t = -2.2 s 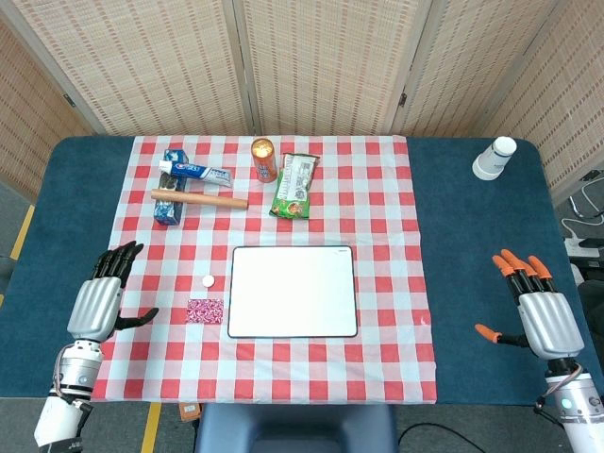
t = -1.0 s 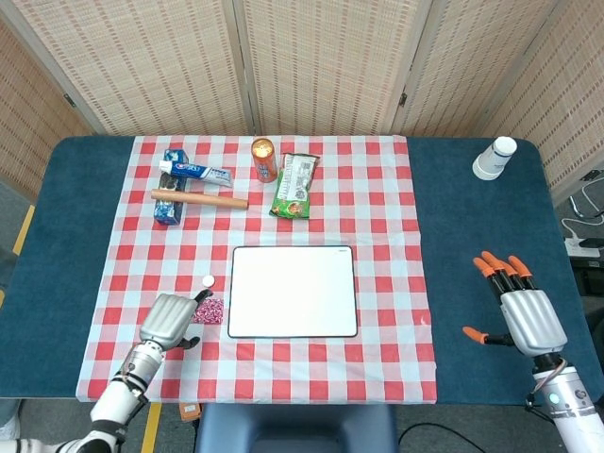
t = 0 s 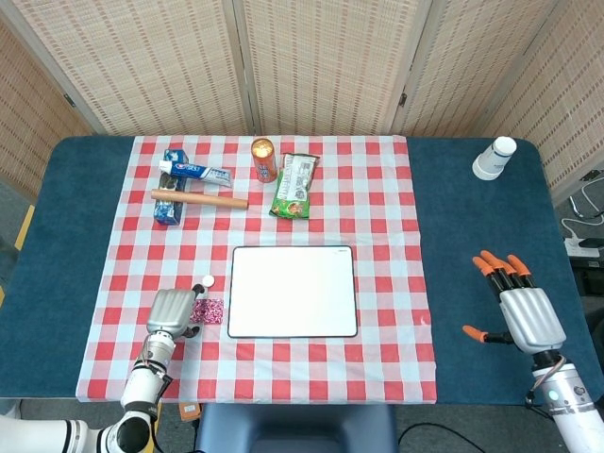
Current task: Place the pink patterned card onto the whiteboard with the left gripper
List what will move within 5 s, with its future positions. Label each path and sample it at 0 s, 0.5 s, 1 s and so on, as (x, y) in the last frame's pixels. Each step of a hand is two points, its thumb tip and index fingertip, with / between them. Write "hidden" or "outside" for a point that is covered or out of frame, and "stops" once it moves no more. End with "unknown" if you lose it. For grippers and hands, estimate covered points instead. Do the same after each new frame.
pink patterned card: (205, 311) (205, 311) (205, 311) (205, 312) (209, 306) (233, 295) (276, 288) (292, 290) stops
left robot hand: (198, 328)/(202, 289) (200, 328)/(203, 292) (201, 328)/(204, 294) (201, 327)/(204, 297) (203, 321)/(206, 290) (225, 310)/(230, 279) (268, 302)/(273, 272) (285, 302)/(291, 266) (280, 296)/(287, 244) (226, 293)/(229, 257) (212, 292)/(214, 267)

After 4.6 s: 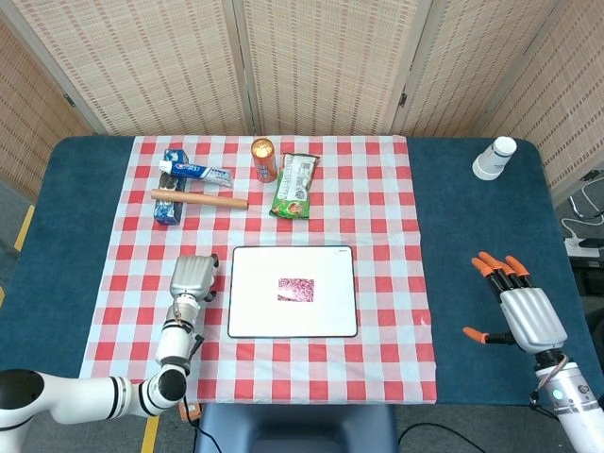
left robot hand: (214, 293)/(216, 261) (211, 291)/(213, 268) (209, 290)/(210, 274) (209, 289)/(211, 275) (210, 289)/(211, 276) (208, 288)/(210, 276) (208, 287)/(210, 275) (241, 279)/(242, 266) (274, 288)/(276, 274) (300, 296)/(302, 283) (307, 296)/(310, 284)

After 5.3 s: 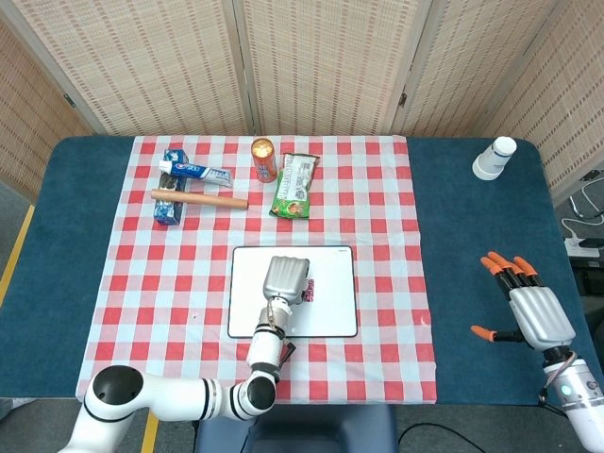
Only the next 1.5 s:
left robot hand: (303, 294)/(306, 282) (301, 297)/(307, 259) (267, 265)/(270, 226) (177, 271)/(171, 231)
right robot hand: (472, 327)/(481, 259) (472, 327)/(482, 258) (470, 328)/(478, 260) (457, 329)/(462, 264)

